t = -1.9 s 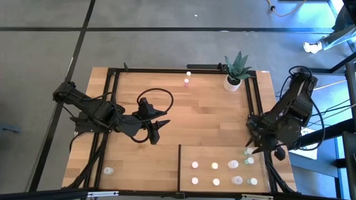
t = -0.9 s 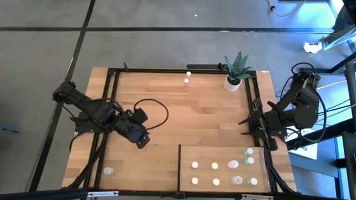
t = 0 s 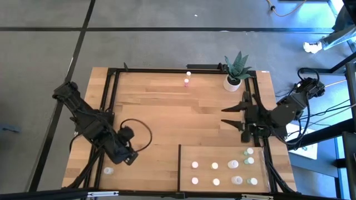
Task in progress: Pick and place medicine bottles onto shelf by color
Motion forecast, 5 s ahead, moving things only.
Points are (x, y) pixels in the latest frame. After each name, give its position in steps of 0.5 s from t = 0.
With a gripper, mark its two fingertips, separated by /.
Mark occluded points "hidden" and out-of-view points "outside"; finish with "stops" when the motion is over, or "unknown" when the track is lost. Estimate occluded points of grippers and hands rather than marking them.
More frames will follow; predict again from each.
robot's left gripper: (128, 151)/(132, 155) (110, 159)/(116, 162) (106, 162)/(111, 165) (103, 163)/(108, 167) (107, 162)/(110, 167) (111, 162)/(111, 168) (110, 162)/(109, 169) (109, 162)/(110, 168) (112, 160)/(114, 167) (113, 161)/(114, 172) (109, 161)/(110, 173)
robot's right gripper: (221, 119)/(222, 111) (211, 128)/(210, 119) (202, 129)/(201, 121) (199, 129)/(198, 121) (201, 136)/(198, 128) stops

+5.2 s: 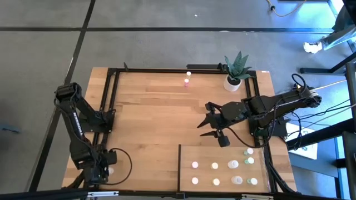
robot's left gripper: (107, 161)/(108, 173) (106, 162)/(107, 174) (109, 164)/(110, 175) (110, 168)/(110, 174) (110, 168)/(110, 173) (117, 163)/(118, 168) (135, 141)/(135, 146) (147, 123)/(147, 127) (156, 118)/(157, 123) (164, 117)/(165, 122) (172, 111)/(172, 115)
robot's right gripper: (200, 135)/(197, 128) (200, 135)/(197, 128) (200, 135)/(197, 128) (200, 135)/(197, 128) (200, 135)/(198, 128) (200, 135)/(198, 128) (200, 135)/(197, 128) (200, 135)/(198, 128) (197, 124)/(196, 117) (196, 119)/(197, 111) (199, 117)/(199, 109)

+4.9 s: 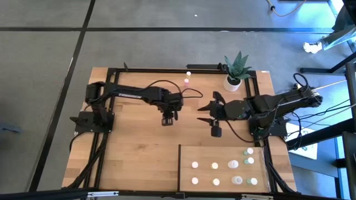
robot's left gripper: (171, 111)/(171, 116) (178, 112)/(177, 116) (178, 114)/(178, 118) (178, 114)/(178, 118) (178, 112)/(178, 119) (177, 106)/(177, 115) (175, 105)/(176, 115) (166, 111)/(168, 123) (155, 115)/(160, 126) (153, 119)/(158, 130) (153, 119)/(158, 130)
robot's right gripper: (197, 118)/(198, 110) (200, 120)/(200, 112) (200, 120)/(200, 112) (200, 120)/(200, 112) (200, 120)/(200, 112) (200, 120)/(200, 112) (200, 120)/(200, 112) (199, 119)/(199, 111) (198, 120)/(199, 112) (194, 121)/(194, 114) (189, 124)/(189, 115)

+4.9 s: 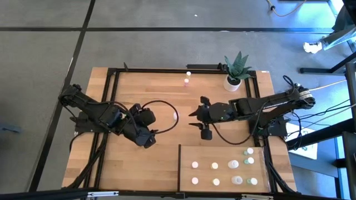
white medicine bottle: (176, 116) (176, 116) (176, 116) (176, 116) (176, 116) (177, 115) (180, 113) (193, 113) (207, 119) (221, 137) (232, 141)
robot's right gripper: (189, 123)/(189, 116) (184, 125)/(184, 115) (176, 121)/(177, 112) (175, 120)/(176, 111) (176, 120)/(176, 113) (176, 117)/(176, 113) (178, 117)/(179, 112) (189, 114)/(190, 109) (205, 121)/(206, 115) (221, 140)/(219, 133) (231, 144)/(231, 138)

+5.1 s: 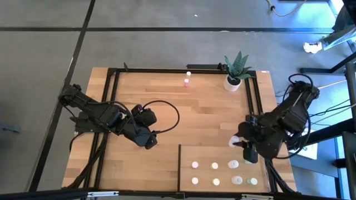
white medicine bottle: (234, 142) (233, 145) (232, 149) (231, 151) stops
robot's left gripper: (155, 120)/(160, 131) (156, 122)/(160, 133) (163, 129)/(165, 142) (163, 128)/(165, 141) (163, 128)/(165, 140) (163, 128)/(165, 140) (163, 128)/(165, 140) (163, 128)/(165, 141) (163, 128)/(165, 141) (167, 113)/(170, 125) (170, 87)/(172, 96)
robot's right gripper: (233, 143)/(234, 137) (231, 150)/(232, 144) (229, 152)/(230, 146) (229, 153)/(230, 147) (229, 154)/(229, 148) (230, 157)/(231, 147) (230, 157)/(231, 148) (231, 158)/(232, 149) (232, 158)/(232, 148) (229, 143)/(229, 132) (222, 115)/(225, 105)

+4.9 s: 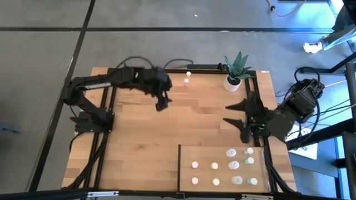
robot's left gripper: (169, 91)/(172, 101) (174, 80)/(175, 88) (179, 81)/(181, 89) (177, 77)/(177, 83) (177, 79)/(176, 86) (182, 78)/(181, 86) (183, 76)/(183, 85) (184, 78)/(185, 86) (187, 79)/(188, 87) stops
robot's right gripper: (224, 119)/(226, 109) (216, 95)/(222, 87) (211, 83)/(218, 76) (207, 86)/(213, 78) (201, 89)/(204, 81) (200, 88)/(203, 80) stops

